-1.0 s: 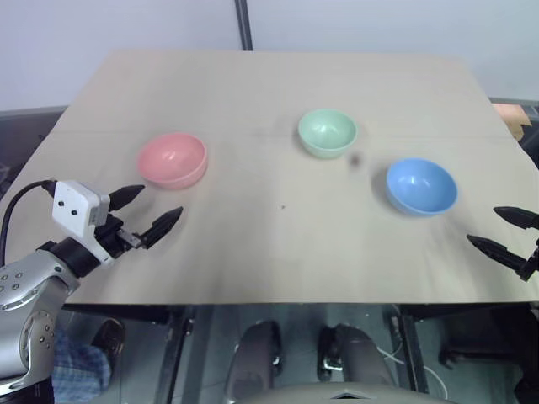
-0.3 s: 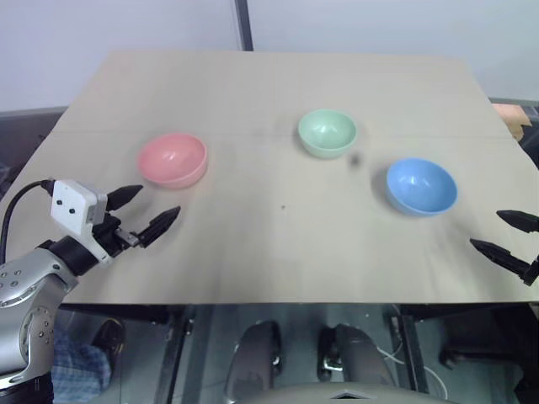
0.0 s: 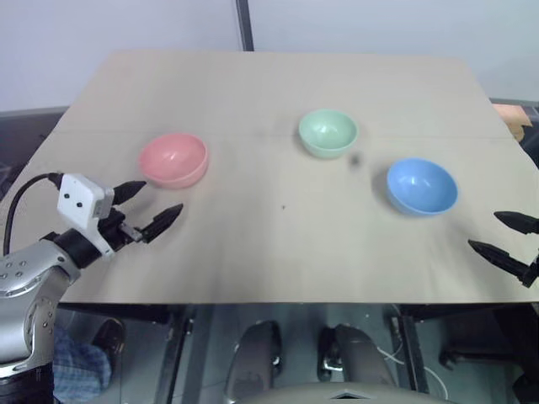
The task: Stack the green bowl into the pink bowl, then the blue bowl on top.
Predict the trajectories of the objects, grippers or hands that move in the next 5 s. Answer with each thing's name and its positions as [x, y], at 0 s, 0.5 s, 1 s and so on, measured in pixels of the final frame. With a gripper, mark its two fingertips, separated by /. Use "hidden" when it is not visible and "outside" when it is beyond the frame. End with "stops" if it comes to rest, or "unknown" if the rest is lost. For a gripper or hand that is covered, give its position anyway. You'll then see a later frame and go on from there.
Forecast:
pink bowl: [173, 160] [173, 160] [173, 160] [187, 159] [234, 162] [269, 179] [283, 190] [291, 197] [291, 197] stops
green bowl: [327, 133] [327, 133] [327, 133] [327, 133] [327, 133] [327, 133] [327, 133] [327, 133] [325, 133] [320, 132] [311, 132]
left gripper: [147, 182]/[184, 204] [163, 157]/[190, 187] [179, 160]/[199, 191] [194, 166]/[208, 188] [233, 178]/[243, 193] [250, 178]/[256, 199] [246, 162]/[253, 194] [211, 155]/[227, 190] [173, 160]/[201, 191] [184, 158]/[211, 191] [191, 159]/[216, 192]
right gripper: [494, 213]/[467, 241] [446, 190]/[424, 229] [435, 190]/[412, 229] [436, 192]/[413, 231] [438, 190]/[414, 230] [437, 189]/[413, 227] [436, 186]/[413, 224] [424, 170]/[401, 205] [369, 131]/[349, 162] [332, 137]/[322, 161] [313, 145]/[307, 161]

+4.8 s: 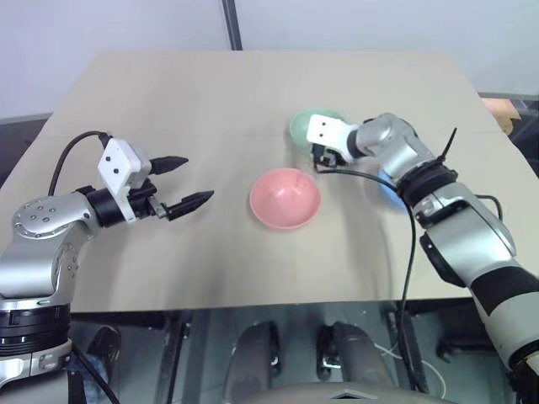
green bowl: [320, 132] [297, 131] [283, 149] [285, 185] [288, 194] stops
blue bowl: [415, 183] [415, 183] [415, 183] [415, 183] [415, 183] [415, 183] [424, 182] [385, 172] [310, 157] [289, 176] [288, 189]
left gripper: [189, 159]/[215, 192] [193, 160]/[218, 192] [202, 167]/[221, 201] [211, 176]/[225, 212] [216, 168]/[229, 206] [224, 152]/[236, 190] [228, 144]/[238, 183] [221, 152]/[230, 190] [209, 165]/[216, 203] [203, 170]/[210, 208] [202, 177]/[211, 213]
right gripper: [321, 141]/[314, 157] [300, 152]/[296, 165] [289, 179]/[287, 189] [304, 192]/[305, 208] [359, 172]/[354, 195] [406, 185]/[391, 205] [414, 193]/[403, 208] [376, 192]/[369, 204] [312, 188]/[308, 200] [305, 156]/[302, 177] [361, 167]/[354, 187]

